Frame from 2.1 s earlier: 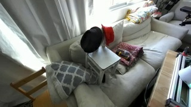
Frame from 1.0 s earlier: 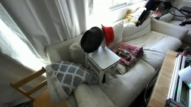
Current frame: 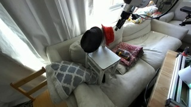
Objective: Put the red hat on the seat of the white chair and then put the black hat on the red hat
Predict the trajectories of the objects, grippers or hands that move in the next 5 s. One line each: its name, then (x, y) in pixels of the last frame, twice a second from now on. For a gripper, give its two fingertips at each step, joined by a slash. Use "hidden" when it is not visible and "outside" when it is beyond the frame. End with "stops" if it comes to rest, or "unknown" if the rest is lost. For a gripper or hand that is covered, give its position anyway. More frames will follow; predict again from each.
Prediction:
red hat: (108, 34) (108, 34) (108, 34) (108, 34) (108, 34) (108, 33) (112, 30) (119, 31) (121, 32) (118, 38) (115, 48)
gripper: (119, 29)/(116, 31) (118, 29)/(115, 30) (116, 30)/(112, 31) (115, 32)/(112, 32) (113, 34)/(112, 34) (112, 33)/(112, 33) (116, 28)/(115, 28) (124, 29)/(124, 29) (125, 28)/(125, 28) (121, 33)/(121, 33) (117, 44)/(117, 44)

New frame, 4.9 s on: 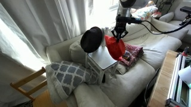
red hat: (115, 48) (112, 51) (108, 54) (106, 56) stops
gripper: (118, 43)/(117, 43) (111, 47)/(111, 47) (106, 49)/(106, 49) (104, 50)/(104, 49) (105, 47)/(102, 45) (112, 41)/(104, 39) (110, 34)/(100, 32) (102, 34)/(91, 32) (97, 36)/(87, 35) (94, 36)/(85, 35) (91, 37)/(87, 36)

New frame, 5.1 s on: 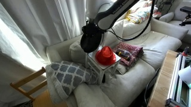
black hat: (91, 40) (92, 39) (93, 38) (95, 38) (102, 35) (106, 40) (109, 46) (109, 49) (106, 50) (107, 52) (106, 54)
gripper: (91, 37)/(88, 36) (91, 35)/(90, 35) (93, 32)/(92, 32) (98, 31)/(97, 31) (104, 27)/(103, 26) (114, 28)/(113, 27) (115, 38)/(115, 38) (111, 40)/(111, 40) (110, 42)/(110, 41) (110, 45)/(109, 45) (111, 48)/(110, 47)

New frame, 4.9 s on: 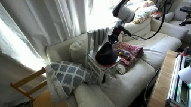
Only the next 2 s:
gripper: (110, 47)/(110, 47) (112, 47)/(109, 46) (114, 39)/(108, 39) (120, 29)/(112, 29) (128, 19)/(119, 17)

